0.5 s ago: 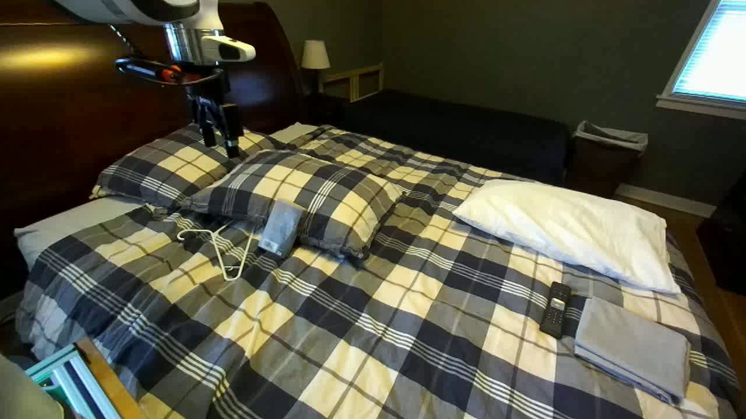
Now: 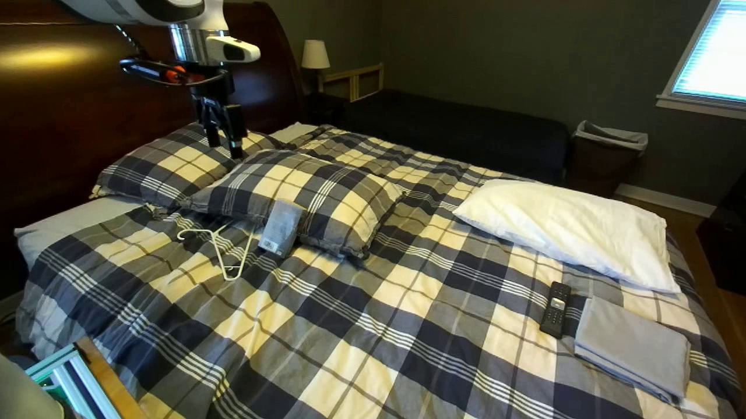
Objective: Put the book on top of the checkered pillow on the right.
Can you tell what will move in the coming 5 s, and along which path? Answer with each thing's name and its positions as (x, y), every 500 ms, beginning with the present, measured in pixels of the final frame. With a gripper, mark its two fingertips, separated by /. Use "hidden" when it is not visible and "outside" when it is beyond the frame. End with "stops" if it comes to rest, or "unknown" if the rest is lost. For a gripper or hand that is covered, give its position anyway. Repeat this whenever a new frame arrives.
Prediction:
gripper: (240, 158)/(219, 148) (282, 176)/(262, 162) (317, 182)/(295, 165) (301, 182)/(275, 164) (305, 204)/(278, 183) (303, 200)/(276, 180) (326, 233)/(300, 216) (318, 223)/(294, 210) (312, 221)/(290, 212) (304, 217)/(285, 211) (290, 213)/(283, 211)

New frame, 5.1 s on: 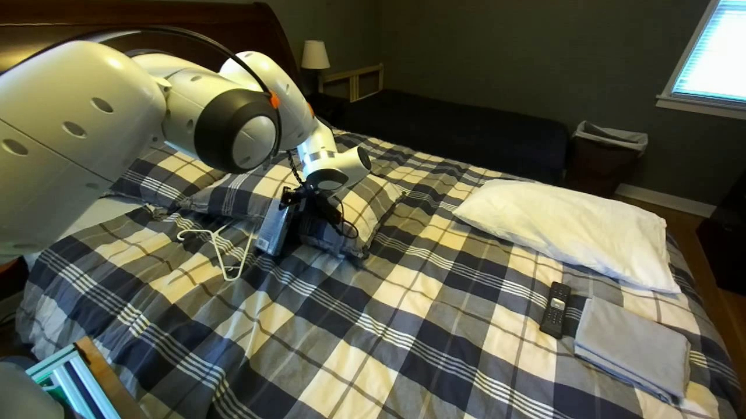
small grey-blue book: (276, 227) (298, 200) (319, 174) (348, 168) (351, 157) (344, 151) (336, 158) (327, 167) (327, 171) stops
gripper: (288, 212)/(281, 209) (316, 169)/(308, 165) (340, 162)/(333, 158) (367, 167)/(361, 161) (384, 149)/(381, 142) (371, 149)/(368, 141) (362, 153)/(360, 146) (338, 154)/(337, 146) (342, 164)/(340, 150) (356, 171)/(348, 148) (345, 152)/(330, 131)

